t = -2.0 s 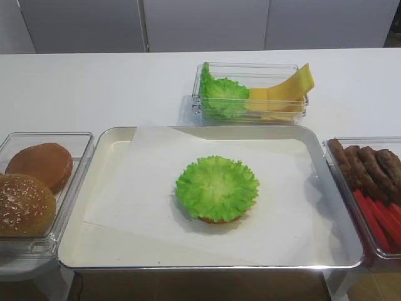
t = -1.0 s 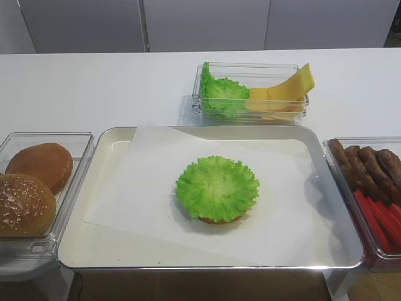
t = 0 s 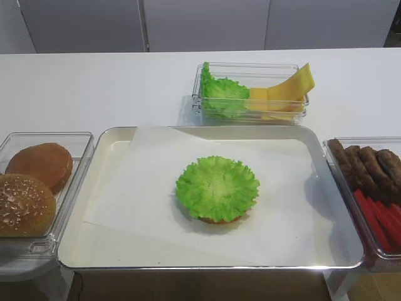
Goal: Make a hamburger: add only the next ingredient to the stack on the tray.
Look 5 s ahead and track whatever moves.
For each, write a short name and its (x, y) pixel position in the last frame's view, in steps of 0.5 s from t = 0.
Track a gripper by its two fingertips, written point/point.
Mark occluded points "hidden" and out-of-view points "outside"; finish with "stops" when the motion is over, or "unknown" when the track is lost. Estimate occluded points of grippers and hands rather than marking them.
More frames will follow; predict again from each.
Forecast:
red tomato slice: (372, 221) (372, 221) (372, 221) (372, 221) (374, 222) (378, 222) (381, 215) (394, 177) (395, 101) (316, 128) (248, 152)
robot's right gripper: outside (395, 169)/outside (358, 207)/(392, 196) (348, 212)/(374, 203) (357, 212)/(372, 206) (364, 210)/(371, 207) (373, 196)/(380, 194) outside outside (305, 94)/(311, 91) (238, 138)/(243, 135)

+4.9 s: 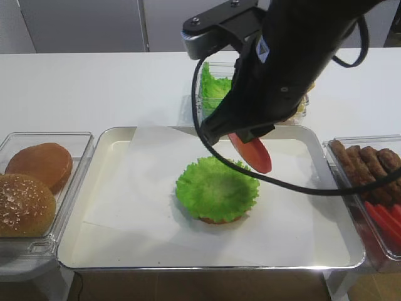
red tomato slice: (249, 150) (243, 161) (240, 168) (226, 188) (223, 193) stops
robot's right gripper: (242, 136)/(247, 133) (233, 148)/(237, 144) (227, 155)/(232, 152) (212, 172)/(235, 155) (222, 172)/(253, 152) (362, 105)/outside outside outside stops

